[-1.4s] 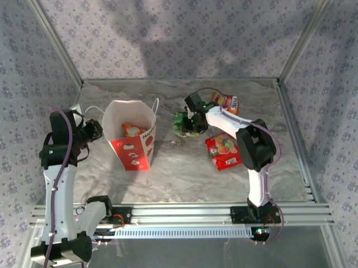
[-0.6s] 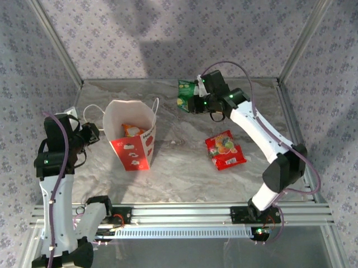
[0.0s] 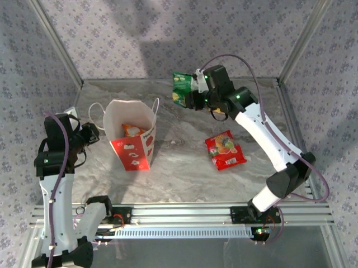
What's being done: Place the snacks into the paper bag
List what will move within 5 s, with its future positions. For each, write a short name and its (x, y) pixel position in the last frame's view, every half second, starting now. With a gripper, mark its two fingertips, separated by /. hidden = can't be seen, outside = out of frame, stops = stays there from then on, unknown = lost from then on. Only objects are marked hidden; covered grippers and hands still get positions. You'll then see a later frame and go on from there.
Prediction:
green snack packet: (185, 89) (183, 85) (181, 81) (175, 78) (164, 78) (147, 83) (128, 97) (119, 109) (121, 122) (123, 129) (123, 129)
robot's left gripper: (92, 129)/(94, 128) (92, 129)/(97, 127) (90, 120)/(96, 117) (84, 117)/(92, 114) (89, 114)/(95, 111) (91, 111)/(92, 111) (91, 116)/(92, 116) (90, 118)/(91, 117) stops
robot's right gripper: (187, 100)/(193, 99) (184, 91)/(190, 90) (181, 90)/(188, 88) (179, 91)/(185, 89) (171, 88)/(177, 86) (146, 97)/(151, 93) (129, 111)/(133, 107) (127, 121)/(131, 117) (127, 128)/(133, 123) (125, 128)/(135, 120) (145, 112)/(158, 103)

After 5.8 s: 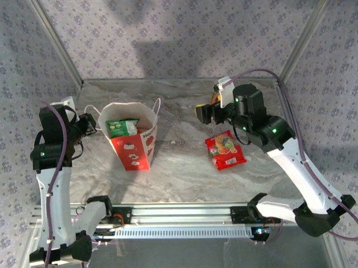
orange and yellow candy packet: (224, 104) (224, 104) (224, 104) (224, 104) (224, 104) (224, 104) (224, 104) (224, 104) (224, 104) (224, 104) (217, 105)
robot's right gripper: (198, 107)/(218, 98) (218, 102)/(239, 101) (242, 107)/(261, 115) (244, 113)/(260, 122) (237, 116)/(248, 125) (230, 111)/(239, 121) (229, 109)/(239, 118) (229, 109)/(238, 119) (228, 107)/(236, 115) (227, 106)/(233, 112) (227, 107)/(229, 110)

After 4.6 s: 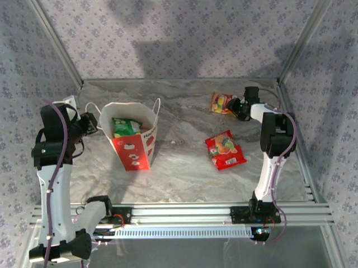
orange and yellow candy packet: (224, 104) (215, 106) (207, 108) (197, 113) (187, 121) (183, 127) (185, 129) (182, 130) (185, 126) (189, 120) (187, 108)
robot's right gripper: (227, 107)/(233, 112) (226, 108)/(228, 109) (215, 109)/(215, 109) (204, 113)/(204, 113) (194, 121)/(195, 121) (190, 126)/(192, 126) (190, 128)/(195, 128) (190, 132)/(193, 132) (193, 132)/(193, 132) (190, 118)/(190, 117) (191, 108)/(191, 108)

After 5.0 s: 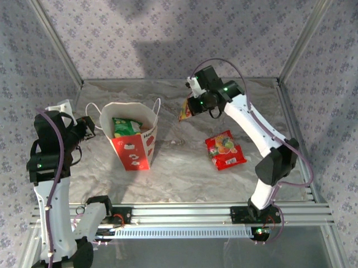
orange and yellow candy packet: (187, 108) (190, 91) (186, 78) (168, 75) (147, 88) (143, 103) (139, 117) (136, 129) stops
robot's right gripper: (191, 108)/(191, 108) (193, 93)/(193, 93) (191, 81)/(191, 80) (175, 80)/(175, 79) (148, 91)/(148, 91) (133, 109)/(133, 109) (128, 114)/(128, 114) (124, 114)/(130, 107) (164, 112)/(175, 101) (214, 105)/(229, 102) (221, 110)/(238, 110)

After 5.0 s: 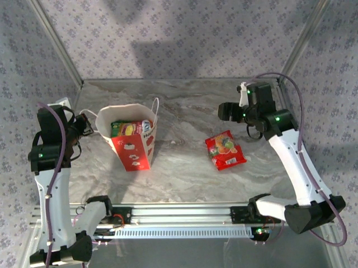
green snack packet: (124, 130) (124, 130) (124, 130) (124, 130) (124, 130) (124, 130) (123, 130) (123, 130) (123, 131) (131, 131) (146, 131)
orange and yellow candy packet: (136, 129) (136, 129) (136, 129) (136, 129) (136, 129) (136, 129) (136, 129) (136, 129) (136, 129) (145, 130) (160, 132)
red and white paper bag: (129, 135) (129, 135) (129, 135) (129, 135) (129, 135) (129, 135) (129, 135) (129, 135) (129, 135) (138, 135) (154, 136)
robot's left gripper: (84, 120)/(84, 120) (85, 120)/(85, 120) (85, 120)/(85, 120) (86, 121)/(86, 121) (86, 120)/(86, 120) (87, 120)/(87, 120) (88, 120)/(88, 120) (89, 120)/(89, 120) (91, 120)/(91, 120) (90, 114)/(90, 114) (111, 116)/(111, 116)
robot's right gripper: (221, 110)/(239, 111) (230, 121)/(247, 125) (232, 136)/(251, 143) (233, 148)/(249, 158) (231, 159)/(245, 169) (230, 156)/(242, 167) (202, 130)/(217, 136) (159, 105)/(174, 104) (146, 103)/(151, 103) (151, 101)/(151, 100) (174, 109)/(174, 108)

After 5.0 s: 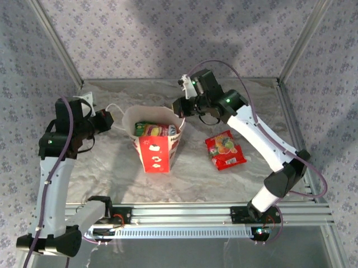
red snack packet: (225, 150) (225, 150) (225, 150) (225, 150) (225, 150) (224, 150) (223, 150) (223, 149) (222, 148) (221, 147) (223, 141)
robot's right gripper: (173, 109)/(174, 108) (180, 101)/(191, 101) (215, 119)/(233, 122) (234, 148)/(251, 158) (230, 150)/(246, 161) (229, 151)/(245, 163) (227, 152)/(242, 164) (226, 150)/(238, 160) (233, 153)/(236, 155) (234, 152)/(235, 152) (234, 143)/(234, 143)

